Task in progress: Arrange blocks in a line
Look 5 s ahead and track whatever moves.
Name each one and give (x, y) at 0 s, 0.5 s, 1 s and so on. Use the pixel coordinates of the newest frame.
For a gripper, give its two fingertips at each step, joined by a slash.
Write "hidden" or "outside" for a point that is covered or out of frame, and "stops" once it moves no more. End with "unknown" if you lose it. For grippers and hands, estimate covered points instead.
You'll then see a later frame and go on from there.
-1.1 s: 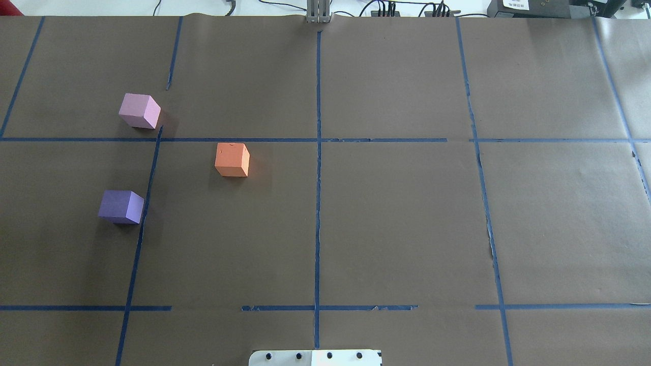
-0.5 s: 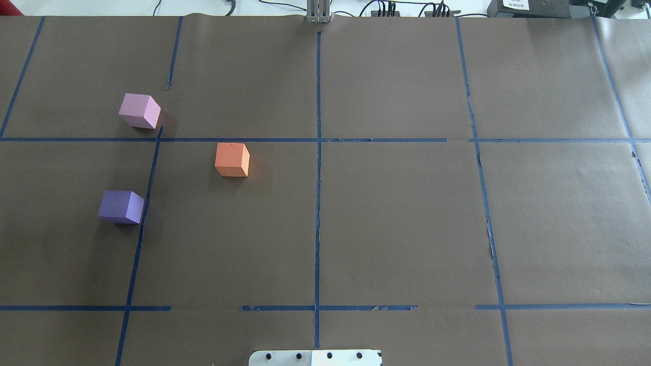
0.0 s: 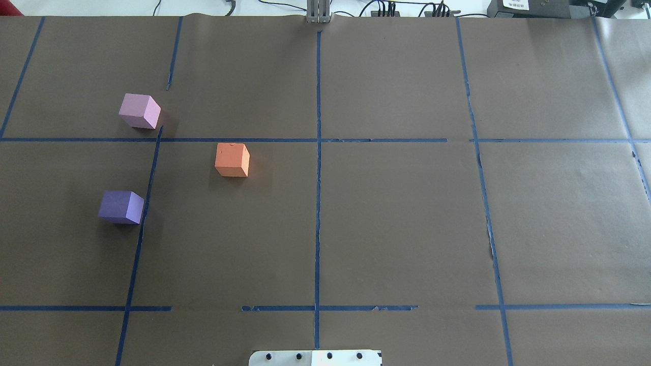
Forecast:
orange block: (232, 160) (232, 160) (232, 160) (232, 160) (232, 158) (231, 155) (198, 135) (163, 140) (134, 156) (128, 159) (128, 160)
robot's left gripper: outside (66, 93)/(101, 100) (173, 129)/(210, 129) (206, 154)/(243, 152) (213, 169)/(249, 166) (220, 172)/(247, 169) (192, 146)/(212, 145) (124, 157)/(145, 159) (113, 169)/(134, 172) (100, 162)/(138, 166) (41, 106)/(83, 112)

